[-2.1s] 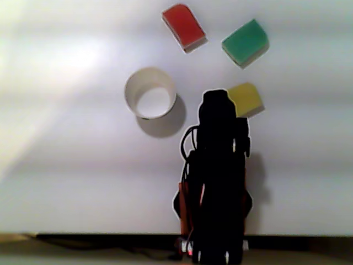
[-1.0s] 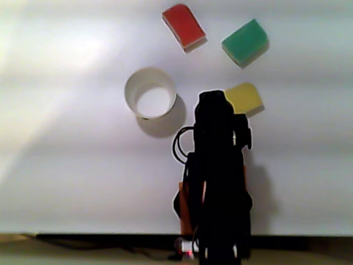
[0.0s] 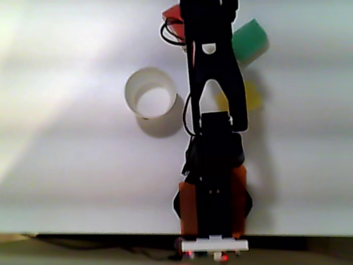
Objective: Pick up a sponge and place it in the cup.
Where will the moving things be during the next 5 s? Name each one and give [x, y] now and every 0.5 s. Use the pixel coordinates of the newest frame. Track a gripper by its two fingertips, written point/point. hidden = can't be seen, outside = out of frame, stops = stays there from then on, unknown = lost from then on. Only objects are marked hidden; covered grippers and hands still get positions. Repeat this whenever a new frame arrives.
red sponge: [184, 28] [184, 28] hidden hidden hidden hidden hidden hidden hidden [167, 35] [147, 75]
black robot gripper: [203, 18]/[207, 8] [188, 19]/[186, 2] [186, 23]/[181, 1] [187, 28]/[179, 1] [188, 32]/[176, 1] [190, 40]/[175, 3] [191, 43]/[176, 9] [189, 43]/[175, 12] [185, 43]/[170, 12] [176, 50]/[161, 20] [157, 89]/[139, 60]

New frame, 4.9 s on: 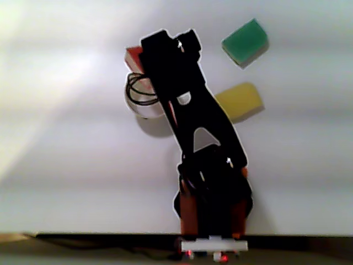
red sponge: [147, 70] [147, 96] [148, 94] stops
black robot gripper: [157, 84]/[139, 55] [158, 109]/[140, 81] [176, 105]/[163, 79] [195, 101]/[186, 76] [209, 104]/[205, 88] [213, 102]/[217, 99] [212, 82]/[217, 81] [211, 99]/[217, 99] stops

